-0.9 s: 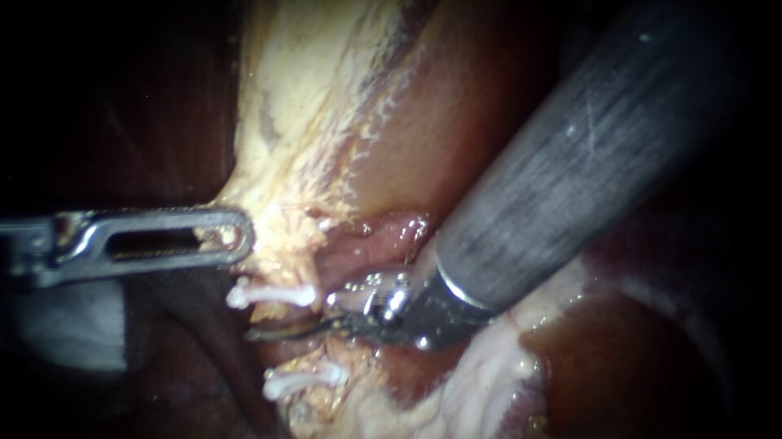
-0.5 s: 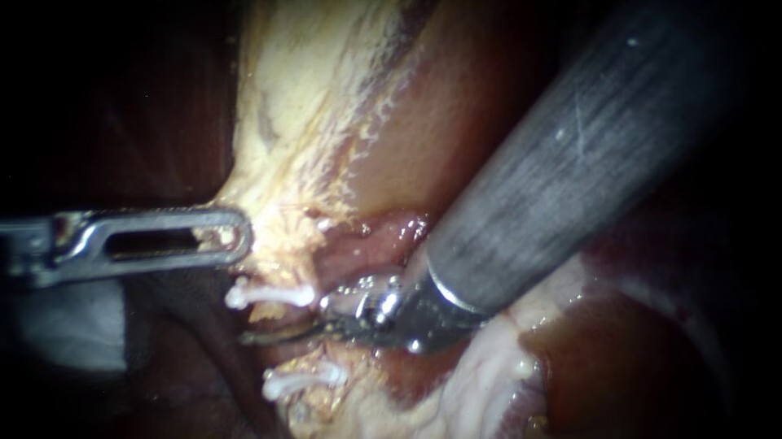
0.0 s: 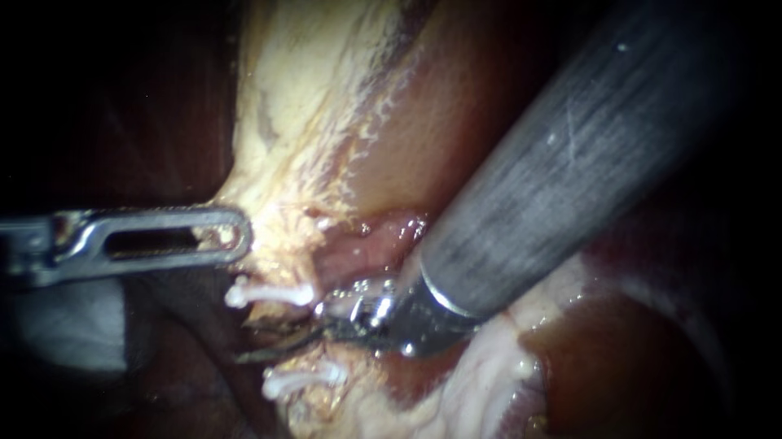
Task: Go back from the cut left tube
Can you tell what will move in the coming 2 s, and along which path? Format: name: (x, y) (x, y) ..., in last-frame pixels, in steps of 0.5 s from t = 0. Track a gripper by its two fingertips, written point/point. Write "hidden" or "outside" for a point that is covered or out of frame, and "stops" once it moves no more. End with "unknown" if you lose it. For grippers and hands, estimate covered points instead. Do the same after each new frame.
left gripper: (250, 234)/(243, 229) (249, 232)/(242, 227) (247, 229)/(241, 224) (247, 228)/(241, 223) (276, 232)/(269, 227)
right gripper: (248, 324)/(235, 360) (263, 345)/(257, 402) (341, 348)/(359, 415) (451, 257)/(468, 338) (478, 238)/(496, 322)

